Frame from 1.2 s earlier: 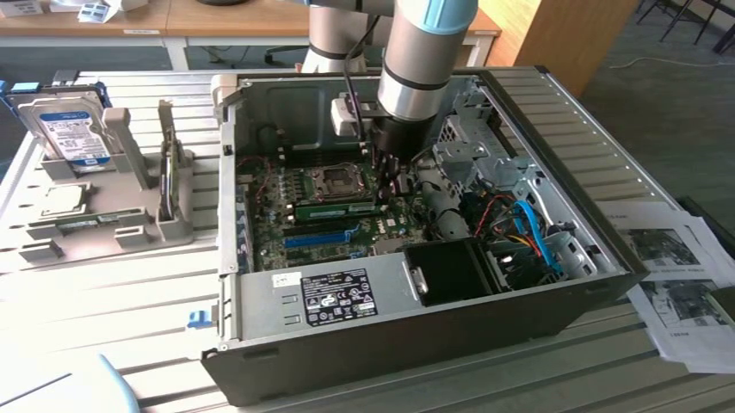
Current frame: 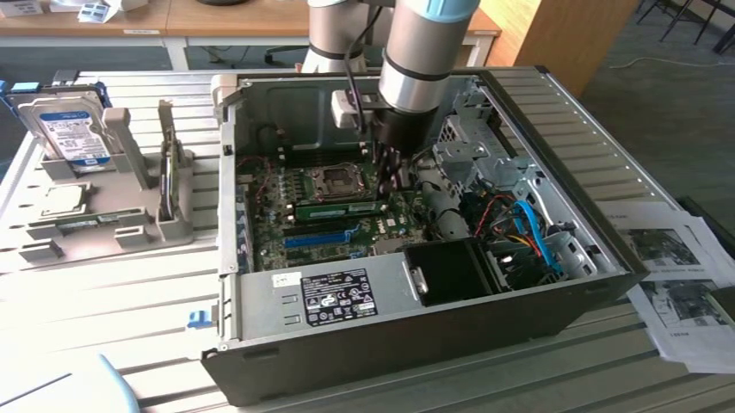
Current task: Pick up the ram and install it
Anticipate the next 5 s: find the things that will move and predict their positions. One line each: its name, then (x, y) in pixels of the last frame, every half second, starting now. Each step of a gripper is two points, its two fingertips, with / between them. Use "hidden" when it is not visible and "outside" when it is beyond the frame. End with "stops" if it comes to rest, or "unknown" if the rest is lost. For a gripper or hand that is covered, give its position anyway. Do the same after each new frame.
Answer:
black gripper: (382, 198)/(381, 195) (384, 195)/(383, 191) (385, 191)/(384, 187) (385, 187)/(384, 184) (385, 187)/(384, 184) (369, 188)/(367, 185) (357, 190)/(356, 187) (346, 191)/(346, 188) (336, 192)/(336, 188) (327, 194)/(327, 190) (322, 194)/(322, 190)

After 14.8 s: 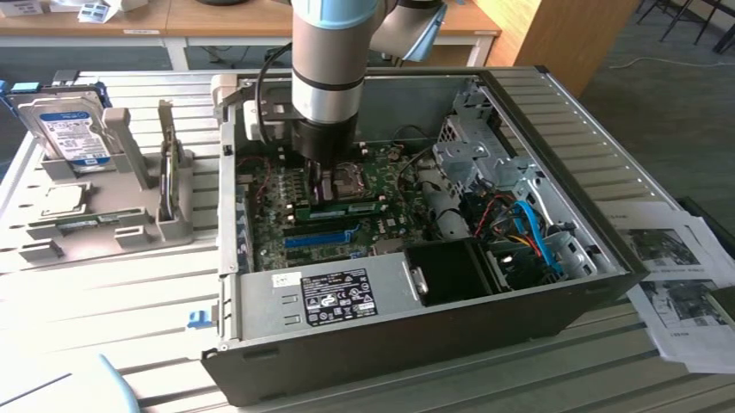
black gripper: (317, 206)/(317, 203) (317, 206)/(317, 203) (317, 207)/(317, 203) (317, 207)/(317, 204) (317, 208)/(317, 204) (317, 206)/(317, 203) (317, 204)/(317, 201) (317, 202)/(317, 198) (317, 198)/(317, 195) (318, 195)/(318, 192) (318, 192)/(318, 188)

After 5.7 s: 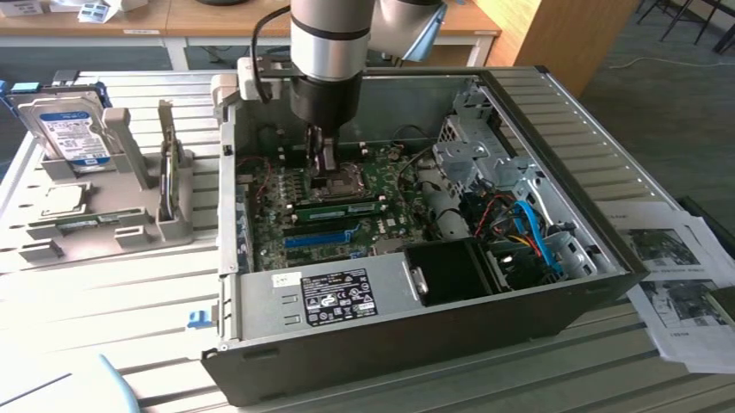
black gripper: (318, 185)/(318, 181) (319, 180)/(319, 176) (319, 176)/(319, 173) (319, 172)/(319, 169) (320, 167)/(320, 164) (320, 163)/(320, 159) (320, 158)/(320, 154) (320, 154)/(320, 151) (320, 152)/(320, 148) stops

